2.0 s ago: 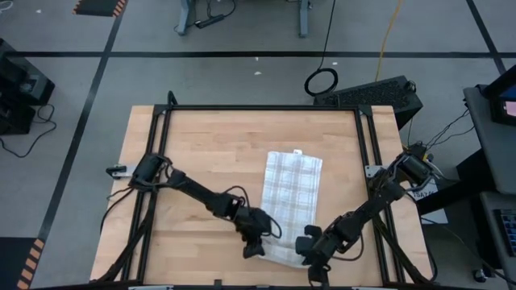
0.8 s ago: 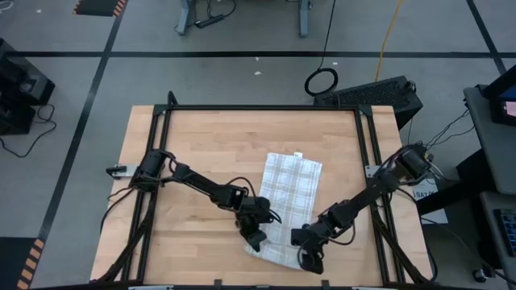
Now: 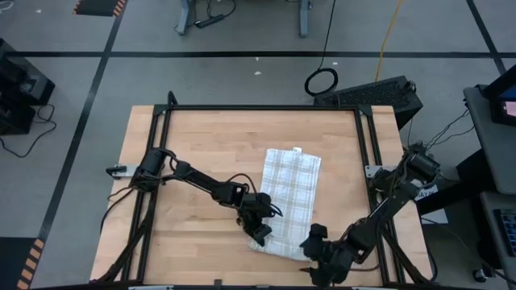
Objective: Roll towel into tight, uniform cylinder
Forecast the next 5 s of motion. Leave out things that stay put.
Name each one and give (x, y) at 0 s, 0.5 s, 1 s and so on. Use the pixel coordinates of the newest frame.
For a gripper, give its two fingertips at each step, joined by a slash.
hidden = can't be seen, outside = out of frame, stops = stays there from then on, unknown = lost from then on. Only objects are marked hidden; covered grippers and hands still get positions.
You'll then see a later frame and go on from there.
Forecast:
robot's left gripper: (260, 243)/(262, 245) (262, 243)/(264, 244) (266, 240)/(268, 241) (265, 238)/(269, 242) (258, 219)/(258, 227) (265, 235)/(261, 251) (267, 239)/(262, 255) (267, 231)/(264, 247) (265, 233)/(263, 246) (263, 239)/(257, 256) (265, 236)/(260, 253)
robot's right gripper: (300, 269)/(301, 247) (298, 260)/(300, 238) (297, 251)/(299, 238) (297, 247)/(298, 242) (297, 248)/(298, 243) (294, 249)/(295, 244) stops

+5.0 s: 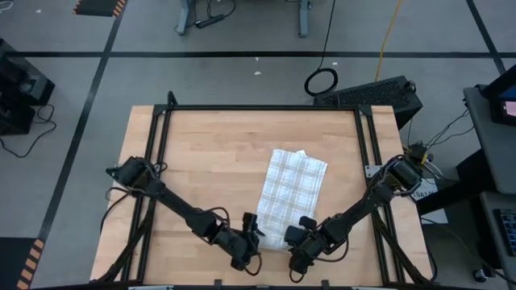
white plaid towel: (290, 201) (289, 201) (285, 201) (280, 201) (277, 202) (276, 204) (276, 203) (276, 201) (282, 199) stops
robot's left gripper: (265, 236)/(261, 253) (266, 229)/(263, 246) (264, 234)/(263, 244) (265, 237)/(265, 241) (264, 241)/(265, 244) (264, 241)/(264, 244) (264, 239)/(265, 243) (263, 237)/(264, 240) (259, 230)/(261, 239) (259, 226)/(254, 244) (261, 224)/(257, 241)
robot's right gripper: (291, 249)/(292, 244) (290, 247)/(291, 243) (290, 248)/(292, 241) (304, 246)/(305, 231) (300, 256)/(301, 236) (295, 255)/(296, 235) (295, 249)/(296, 232) (294, 249)/(294, 233) (293, 244)/(293, 239) (292, 244)/(292, 241) (290, 241)/(290, 238)

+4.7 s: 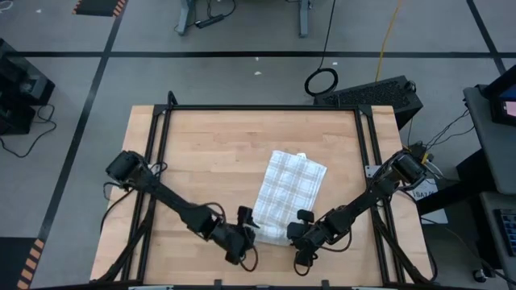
white plaid towel: (286, 200) (286, 199) (286, 198) (279, 198) (273, 197) (270, 197) stops
robot's right gripper: (291, 243)/(291, 240) (290, 241)/(290, 238) (290, 241)/(290, 238) (293, 242)/(294, 234) (301, 239)/(301, 223) (299, 248)/(298, 227) (298, 246)/(296, 225) (293, 247)/(292, 227) (291, 244)/(290, 224) (290, 240)/(290, 224) (292, 246)/(293, 226)

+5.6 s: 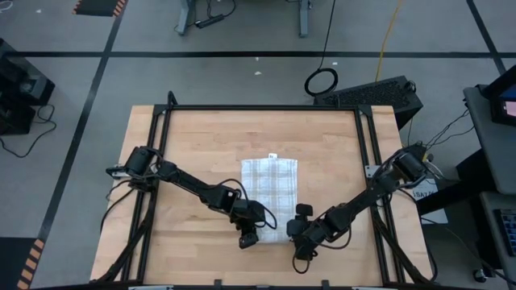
white plaid towel: (269, 201) (273, 209) (273, 208) (272, 208) (272, 208) (272, 209) (271, 207) (270, 205) (270, 206) (271, 210) (270, 212)
robot's left gripper: (257, 234)/(257, 239) (255, 240)/(255, 244) (252, 238)/(253, 241) (243, 226)/(244, 236) (243, 217)/(241, 233) (243, 233)/(239, 254) (257, 230)/(254, 250) (257, 225)/(255, 243) (257, 223)/(257, 239) (257, 232)/(257, 237) (258, 235)/(258, 239)
robot's right gripper: (290, 240)/(290, 229) (291, 246)/(291, 245) (290, 245)/(290, 243) (290, 246)/(290, 244) (288, 246)/(288, 244) (288, 245)/(288, 243) (286, 241)/(286, 239) (285, 239)/(285, 237) (286, 240)/(286, 238) (290, 233)/(290, 224) (294, 241)/(295, 222)

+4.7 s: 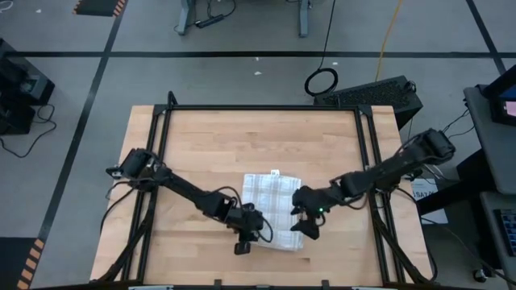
white plaid towel: (271, 212) (269, 212) (267, 212) (265, 212) (264, 212) (264, 212) (262, 209) (263, 208) stops
robot's left gripper: (258, 235)/(257, 240) (258, 234)/(258, 238) (258, 234)/(259, 237) (254, 232)/(255, 239) (241, 214)/(242, 231) (243, 220)/(242, 240) (250, 230)/(248, 249) (253, 223)/(253, 242) (255, 218)/(256, 238) (254, 226)/(254, 234) (252, 224)/(251, 229)
robot's right gripper: (291, 230)/(291, 216) (295, 248)/(295, 228) (289, 245)/(291, 230) (286, 240)/(287, 236) (286, 239)/(286, 236) (284, 238)/(285, 236) (284, 234)/(284, 232) (286, 230)/(286, 228) (285, 226)/(285, 225) (284, 226)/(285, 219) (292, 225)/(291, 208)

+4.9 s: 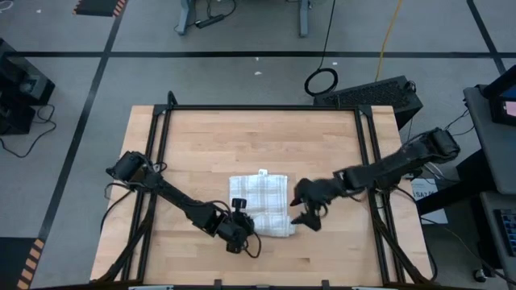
white plaid towel: (260, 206) (255, 209) (251, 212) (248, 215) (247, 217) (247, 219) (250, 220) (255, 220) (260, 221) stops
robot's left gripper: (251, 223)/(250, 228) (251, 227)/(251, 233) (248, 230)/(248, 236) (241, 230)/(241, 236) (240, 227)/(241, 234) (224, 213)/(226, 226) (221, 207)/(223, 217) (228, 200)/(229, 209) (237, 200)/(237, 210) (240, 192)/(240, 202) (241, 221)/(240, 233)
robot's right gripper: (291, 222)/(290, 206) (286, 243)/(284, 223) (275, 241)/(275, 222) (273, 237)/(273, 218) (269, 235)/(270, 219) (272, 235)/(272, 230) (282, 234)/(282, 229) (282, 236)/(282, 231) stops

